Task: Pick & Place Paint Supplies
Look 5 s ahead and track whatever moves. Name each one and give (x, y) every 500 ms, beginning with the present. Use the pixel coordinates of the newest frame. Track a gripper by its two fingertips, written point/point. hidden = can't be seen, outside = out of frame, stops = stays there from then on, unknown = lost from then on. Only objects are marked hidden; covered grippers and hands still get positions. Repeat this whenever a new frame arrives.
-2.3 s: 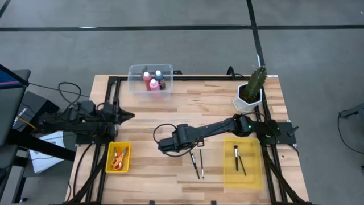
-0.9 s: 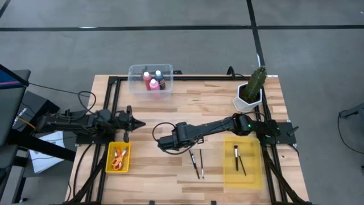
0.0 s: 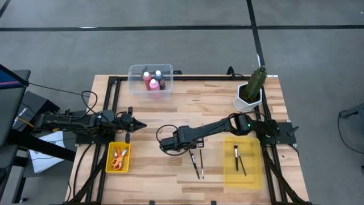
thin black paintbrush: (188, 146) (188, 146) (187, 147) (186, 151) (185, 155) stops
robot's right gripper: (184, 145)/(190, 144) (185, 145)/(189, 145) (185, 143)/(188, 143) (186, 141)/(186, 141) (182, 146)/(182, 146) (182, 146)/(182, 146) (178, 139)/(183, 139) (180, 140)/(186, 140) (181, 142)/(187, 142) (182, 143)/(186, 143) (183, 143)/(183, 143)

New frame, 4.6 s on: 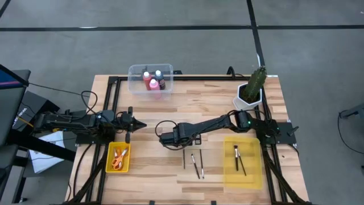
thin black paintbrush: (184, 156) (183, 156) (182, 157) (181, 157) (181, 138) (181, 119) (181, 124) hidden (216, 128) (232, 142) (240, 158)
robot's right gripper: (182, 143)/(186, 143) (183, 143)/(183, 143) (182, 144)/(182, 144) (179, 142)/(179, 142) (182, 123)/(183, 123) (182, 101)/(182, 101) (175, 106)/(175, 106) (174, 119)/(174, 119) (204, 113)/(205, 113) (227, 130)/(227, 130) (237, 146)/(237, 146)

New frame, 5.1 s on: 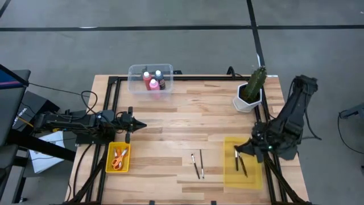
thin black paintbrush: (241, 162) (239, 166) (246, 165) (249, 165) (248, 164) (246, 163) (244, 162) (243, 162) (241, 162) (239, 161) (238, 161)
robot's right gripper: (236, 149)/(236, 148) (231, 150)/(231, 150) (238, 150)/(238, 150) (242, 150)/(242, 150) (242, 148)/(242, 148) (241, 147)/(242, 147) (242, 144)/(242, 144) (241, 144)/(241, 144) (237, 142)/(238, 142) stops

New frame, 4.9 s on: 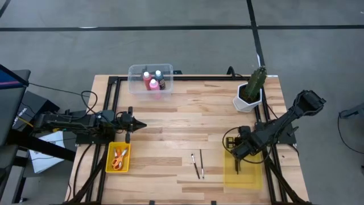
robot's right gripper: (236, 143)/(238, 143) (235, 142)/(240, 142) (233, 141)/(239, 141) (222, 149)/(228, 149) (207, 149)/(211, 151) (190, 131)/(191, 129) (192, 121)/(189, 113) (206, 139)/(200, 131) (219, 158)/(212, 156) (211, 169)/(206, 168) (206, 172)/(202, 171)

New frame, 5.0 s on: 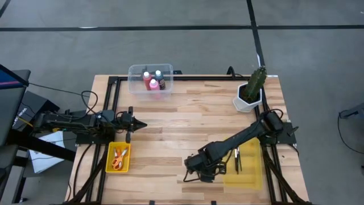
thin black paintbrush: (238, 161) (238, 161) (238, 161) (238, 161) (231, 161) stops
thick black paintbrush: (236, 158) (236, 158) (236, 158) (236, 158) (229, 158) stops
robot's right gripper: (206, 172)/(202, 171) (205, 178)/(200, 177) (208, 182)/(203, 181) (205, 180)/(201, 179) (206, 180)/(202, 179) (206, 180)/(201, 179) (204, 179)/(202, 178) (203, 179)/(203, 179) (202, 178)/(202, 178) (199, 177)/(199, 177) (178, 149)/(178, 149)

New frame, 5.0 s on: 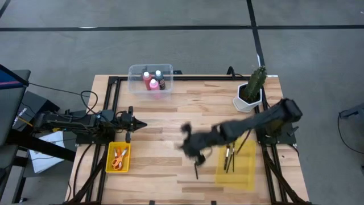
slim paintbrush with silver ferrule: hidden (195, 145) (193, 157) (199, 176) (207, 186) (214, 191) (218, 193) hidden hidden (228, 192) (227, 192)
robot's right gripper: (178, 149)/(178, 149) (183, 128)/(183, 128) (183, 140)/(183, 140) (192, 162)/(192, 162) (205, 174)/(205, 174) (212, 177)/(212, 177) (215, 178)/(215, 178) (216, 182)/(216, 182) (219, 184)/(219, 184) (222, 177)/(222, 177) (222, 180)/(222, 180)

